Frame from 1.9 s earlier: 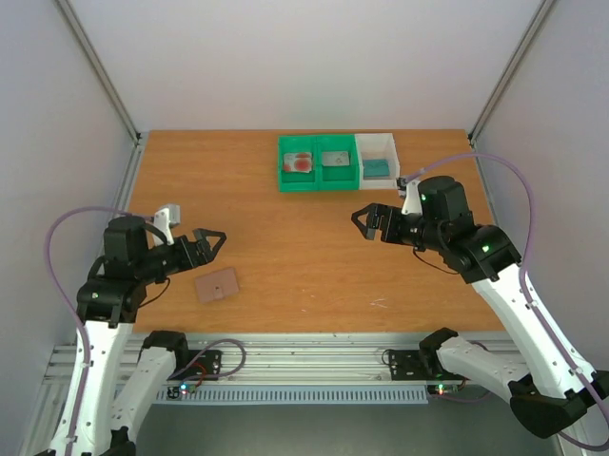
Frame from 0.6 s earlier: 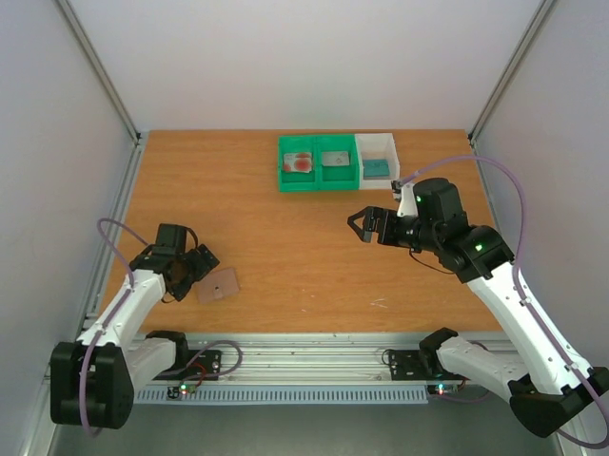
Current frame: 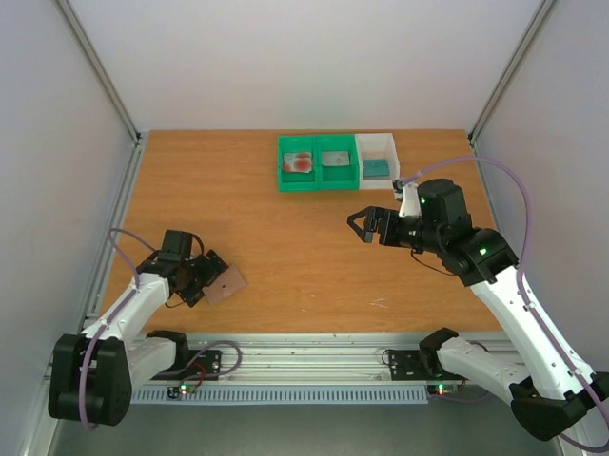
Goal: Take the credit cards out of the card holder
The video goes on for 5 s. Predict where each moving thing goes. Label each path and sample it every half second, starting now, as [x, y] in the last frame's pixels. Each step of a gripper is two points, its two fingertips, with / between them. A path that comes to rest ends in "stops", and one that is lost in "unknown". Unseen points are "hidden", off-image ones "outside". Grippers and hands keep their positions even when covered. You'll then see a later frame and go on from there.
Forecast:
pink card holder: [224, 284] [243, 277] [249, 271] [254, 270] [259, 269] [261, 269] [262, 270] [267, 272] [274, 276] [277, 282] [277, 282]
robot's left gripper: [205, 292]/[228, 267] [228, 294]/[252, 271] [228, 273]/[252, 261] [220, 272]/[242, 264] [241, 276]/[254, 270] [243, 270]/[256, 264] [245, 267]/[255, 262] [257, 264]/[258, 264] [265, 269]/[266, 268] [266, 273]/[267, 273] [266, 274]/[267, 274]
robot's right gripper: [348, 229]/[378, 217] [345, 232]/[374, 219] [344, 232]/[373, 220] [345, 233]/[373, 220] [343, 236]/[369, 224] [335, 239]/[356, 232] [328, 246]/[345, 239] [305, 264]/[317, 258] [286, 283]/[298, 278] [275, 285]/[288, 281] [280, 283]/[285, 281]

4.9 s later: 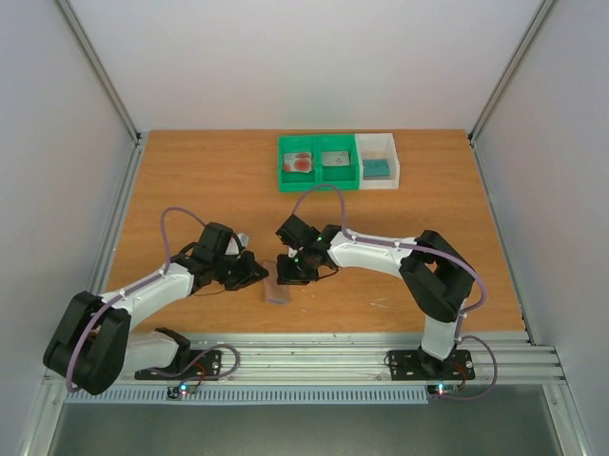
pink card holder: [277, 282] [277, 282] [278, 282] [278, 282] [274, 283] [274, 285] [282, 286] [287, 286] stops
robot's left gripper: [266, 274]/[267, 274] [266, 275]/[266, 275] [265, 278]/[267, 277] [252, 275]/[269, 267] [253, 278]/[270, 271] [258, 282]/[265, 279] [263, 281]/[263, 281] [266, 281]/[266, 281] [266, 281]/[266, 281] [256, 282]/[264, 279] [263, 283]/[266, 281]
robot's right gripper: [280, 283]/[285, 281] [283, 281]/[283, 281] [298, 281]/[298, 281] [293, 273]/[293, 273] [283, 272]/[283, 272] [284, 271]/[284, 271] [305, 276]/[309, 274] [299, 275]/[308, 271] [280, 284]/[285, 281] [294, 292]/[299, 290] [287, 287]/[292, 285]

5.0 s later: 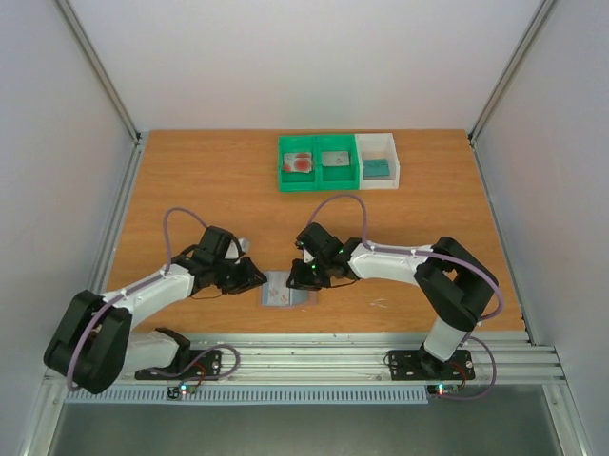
white card with red floral print: [278, 289] [279, 289] [280, 289] [281, 289] [282, 290] [283, 290] [284, 292] [293, 291] [296, 283] [293, 290] [286, 291]
robot's right gripper: [287, 287]/[293, 285] [287, 289]/[291, 288] [292, 288]/[294, 288] [289, 289]/[292, 288] [291, 289]/[291, 289] [291, 289]/[291, 289] [291, 294]/[291, 294] [303, 290]/[303, 290] [305, 280]/[305, 280] [304, 288]/[304, 288] [297, 287]/[297, 287]

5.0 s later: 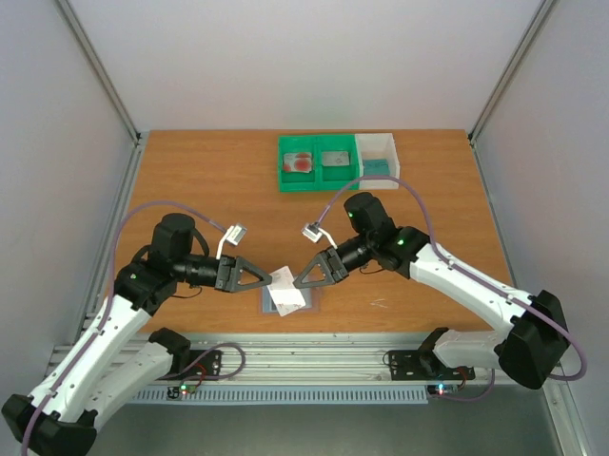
white card with red floral print: [285, 291] [283, 291] [281, 272] [273, 238] [267, 215] [263, 214] [261, 214] [281, 205] [315, 182] [340, 162] [342, 155]
robot's left gripper: [266, 281]/[270, 281] [268, 283]/[268, 283] [266, 269]/[266, 269] [257, 234]/[257, 234] [252, 218]/[252, 218] [249, 219]/[249, 219] [249, 218]/[249, 218] [243, 230]/[246, 219] [231, 242]/[252, 230] [230, 253]/[258, 249] [227, 252]/[258, 252]
robot's right gripper: [297, 287]/[297, 287] [293, 286]/[293, 286] [292, 274]/[295, 266] [287, 248]/[296, 247] [281, 234]/[285, 235] [281, 229]/[282, 229] [276, 227]/[276, 227] [284, 224]/[284, 224] [323, 192]/[323, 192] [351, 169]/[351, 169] [347, 154]/[347, 154]

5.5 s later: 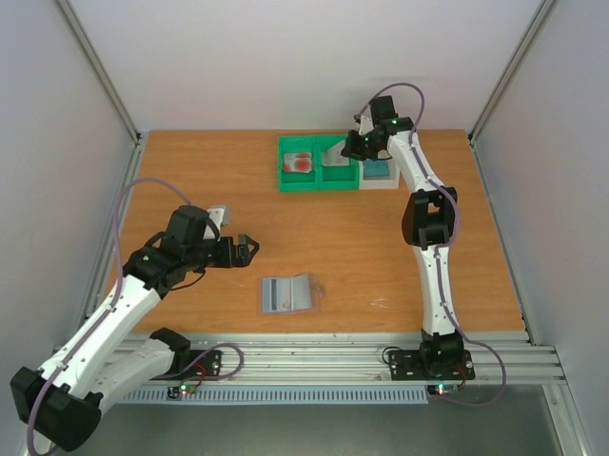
robot's left gripper: [226, 247]/[257, 248] [228, 247]/[259, 248] [230, 251]/[262, 250] [251, 264]/[275, 261] [264, 275]/[280, 270] [264, 287]/[278, 281] [264, 287]/[277, 280] [268, 289]/[279, 282] [269, 287]/[279, 280] stops
robot's right gripper: [342, 153]/[342, 153] [341, 157]/[341, 157] [343, 151]/[348, 151] [345, 146]/[352, 147] [330, 196]/[339, 197] [309, 252]/[316, 252] [290, 278]/[296, 276] [288, 290]/[293, 288] [290, 291]/[290, 291] [291, 295]/[293, 294] [290, 297]/[292, 296]

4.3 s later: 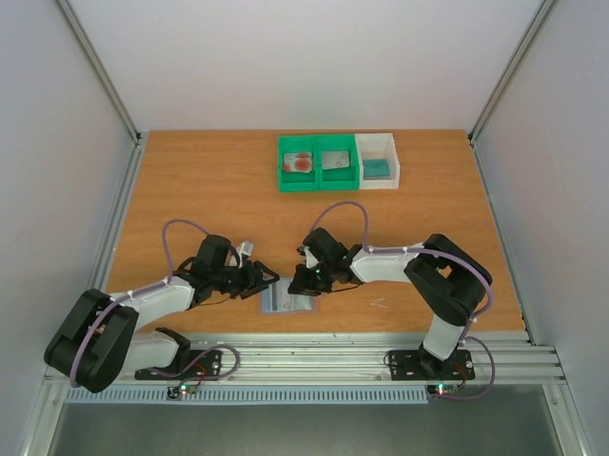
robot's left gripper: [268, 285]/[278, 278] [267, 283]/[278, 276] [265, 290]/[276, 283] [266, 285]/[276, 279] [270, 289]/[279, 282] [275, 289]/[283, 282] [287, 285]/[295, 278] [297, 286]/[306, 280] [292, 286]/[302, 281] [285, 289]/[296, 285] [286, 289]/[294, 286]
robot's right gripper: [289, 293]/[291, 292] [291, 297]/[293, 296] [291, 299]/[292, 298] [290, 298]/[290, 298] [288, 298]/[288, 298] [288, 298]/[288, 298] [293, 298]/[294, 297] [307, 288]/[310, 287] [309, 285]/[312, 284] [305, 292]/[307, 291] [311, 295]/[312, 295]

